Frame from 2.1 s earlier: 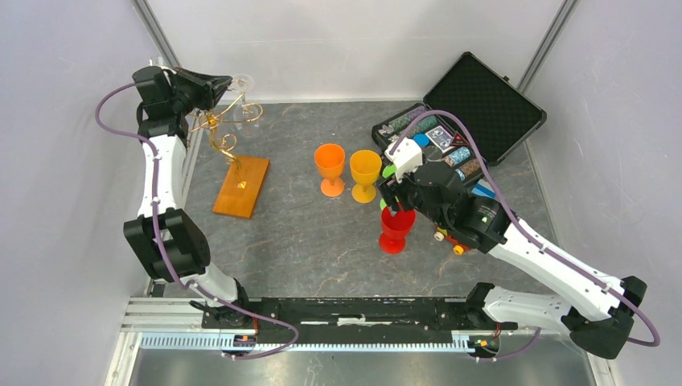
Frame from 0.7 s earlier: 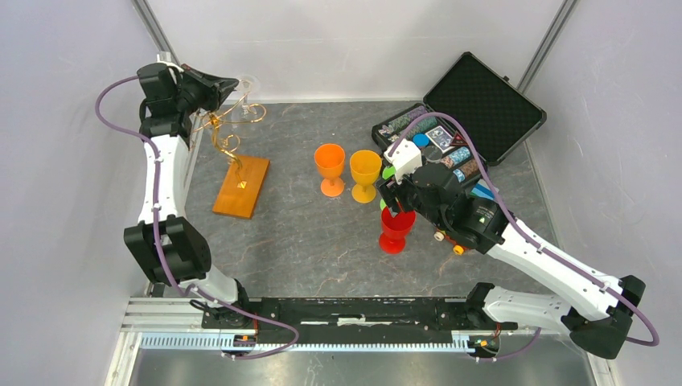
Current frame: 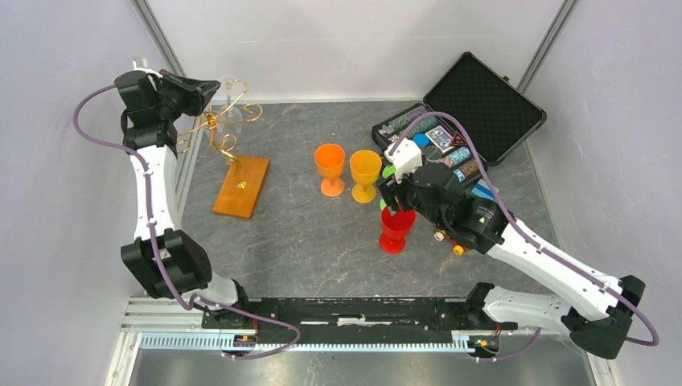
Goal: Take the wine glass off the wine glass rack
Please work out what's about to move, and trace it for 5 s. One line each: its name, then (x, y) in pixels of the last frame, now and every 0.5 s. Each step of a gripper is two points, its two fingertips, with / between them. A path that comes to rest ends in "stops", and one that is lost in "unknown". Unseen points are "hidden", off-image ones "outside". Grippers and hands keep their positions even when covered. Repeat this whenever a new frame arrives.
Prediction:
short clear wine glass: (226, 101) (224, 89) (246, 78) (287, 88) (309, 131) (307, 149) (304, 163) (309, 161) (348, 152) (351, 150) (353, 149)
robot's left gripper: (218, 83)/(218, 83) (208, 67)/(208, 67) (233, 52)/(233, 52) (273, 59)/(273, 59) (293, 105)/(293, 105) (292, 130)/(292, 130) (291, 138)/(291, 138) (290, 136)/(290, 135) (294, 152)/(293, 139) (318, 166)/(315, 159) (324, 158)/(320, 153)
robot's right gripper: (382, 189)/(404, 173) (380, 191)/(402, 174) (377, 192)/(401, 174) (363, 183)/(388, 165) (328, 164)/(350, 137) (305, 166)/(322, 136) (296, 155)/(301, 143) (297, 150)/(297, 150) (370, 129)/(370, 129) (389, 120)/(389, 120) (383, 121)/(383, 121)

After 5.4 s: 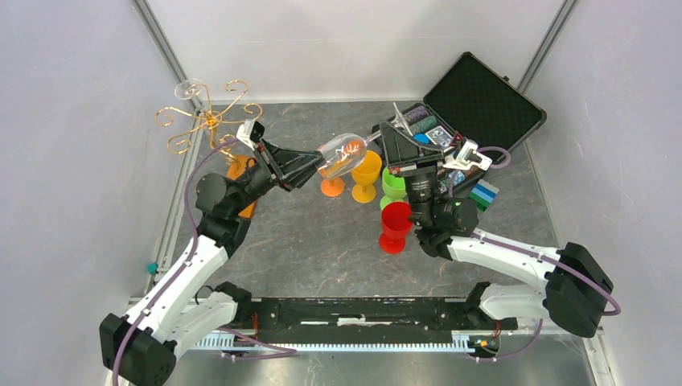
short clear wine glass: (356, 147) (355, 147) (355, 147) (351, 145) (345, 140) (338, 136) (316, 162) (321, 195) (343, 219) (356, 221) (359, 219)
robot's left gripper: (325, 156)/(322, 152) (323, 152)/(323, 152) (328, 152)/(325, 150) (329, 153)/(329, 152) (329, 149)/(329, 149) (322, 140)/(322, 140) (300, 164)/(300, 164) (316, 199)/(316, 199) (348, 225)/(348, 225) (366, 224)/(366, 224) (365, 212)/(379, 218)
robot's right gripper: (383, 121)/(383, 121) (382, 120)/(382, 120) (383, 120)/(383, 120) (377, 122)/(377, 122) (369, 128)/(372, 131) (370, 133)/(375, 136) (390, 156)/(402, 157) (415, 162)/(430, 167) (425, 168)/(442, 174) (429, 171)/(446, 178) (428, 171)/(446, 178)

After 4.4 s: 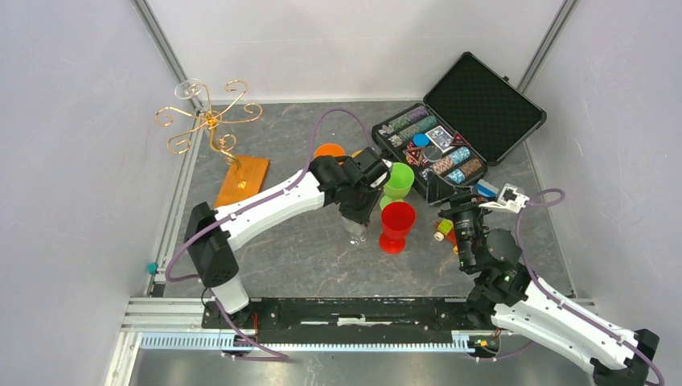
tall clear flute glass: (196, 104) (196, 104) (196, 104) hidden (196, 104) (196, 104) (196, 104) (196, 104) (195, 100) (195, 90) (199, 86)
robot's left gripper: (365, 224)/(365, 224) (366, 214)/(377, 219) (347, 178)/(376, 191) (227, 103)/(262, 95) (161, 102)/(178, 76) (159, 87)/(174, 64) (174, 95)/(184, 80) (184, 93)/(188, 86) (185, 83)/(185, 83) (181, 69)/(181, 69) (193, 62)/(193, 62)

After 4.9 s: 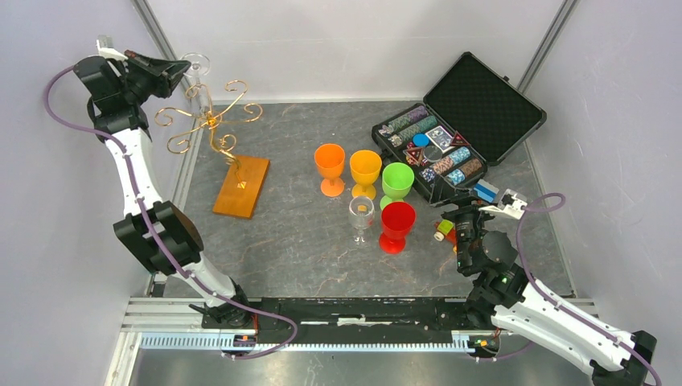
tall clear flute glass: (198, 84) (202, 95) (189, 97) (182, 75) (194, 51) (252, 54) (301, 102) (309, 150) (305, 166) (323, 162) (360, 149)
robot's left gripper: (189, 63)/(189, 63) (199, 76)/(199, 76) (181, 80)/(181, 80) (172, 65)/(172, 65) (183, 39)/(183, 39) (249, 25)/(249, 25) (305, 95)/(305, 95) (295, 143)/(295, 143) (297, 154)/(297, 154) (295, 157)/(295, 154) (291, 165)/(295, 156)
robot's right gripper: (437, 174)/(457, 184) (438, 174)/(458, 184) (439, 174)/(459, 184) (440, 174)/(460, 184) (439, 174)/(460, 184) (427, 172)/(455, 174) (366, 175)/(394, 144) (314, 175)/(329, 138) (300, 176)/(304, 159) (296, 163)/(296, 163) (366, 131)/(366, 131)

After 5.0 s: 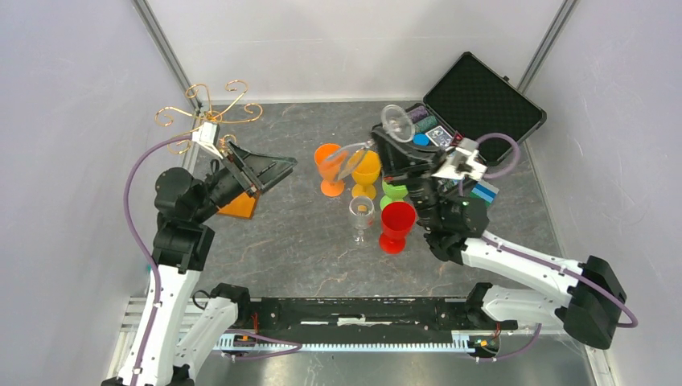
tall clear flute glass: (363, 148) (369, 145) (363, 147) (364, 148) (363, 148) (352, 131) (324, 129) (293, 169) (295, 191) (312, 201) (320, 207)
robot's left gripper: (292, 166)/(295, 158) (315, 165)/(313, 160) (326, 163)/(323, 161) (327, 159)/(327, 159) (326, 159)/(326, 159) (315, 139)/(315, 139) (298, 136)/(298, 136) (277, 181)/(277, 181) (284, 185)/(284, 185) (323, 196)/(323, 196) (325, 196)/(328, 197)
robot's right gripper: (375, 128)/(375, 128) (401, 121)/(401, 121) (394, 122)/(394, 122) (399, 125)/(399, 125) (397, 128)/(397, 127) (393, 133)/(394, 129) (393, 141)/(397, 136) (410, 148)/(423, 148) (429, 159)/(446, 163) (428, 167)/(447, 172) (429, 169)/(448, 174)

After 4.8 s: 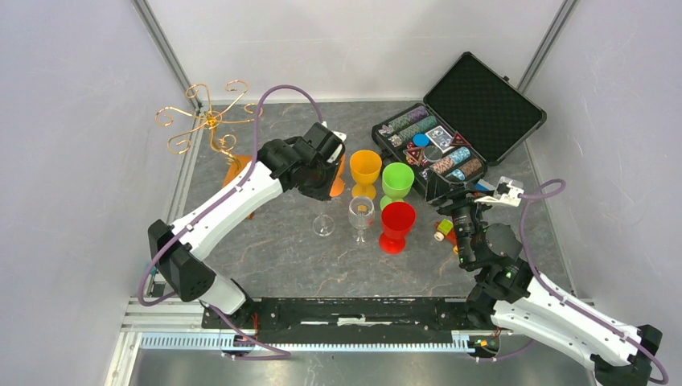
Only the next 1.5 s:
robot's left gripper: (326, 197)/(326, 197) (314, 177)/(341, 186) (274, 156)/(310, 162) (198, 175)/(233, 175)
robot's right gripper: (429, 169)/(448, 174) (428, 170)/(449, 175) (448, 161)/(480, 171) (492, 167)/(527, 182)

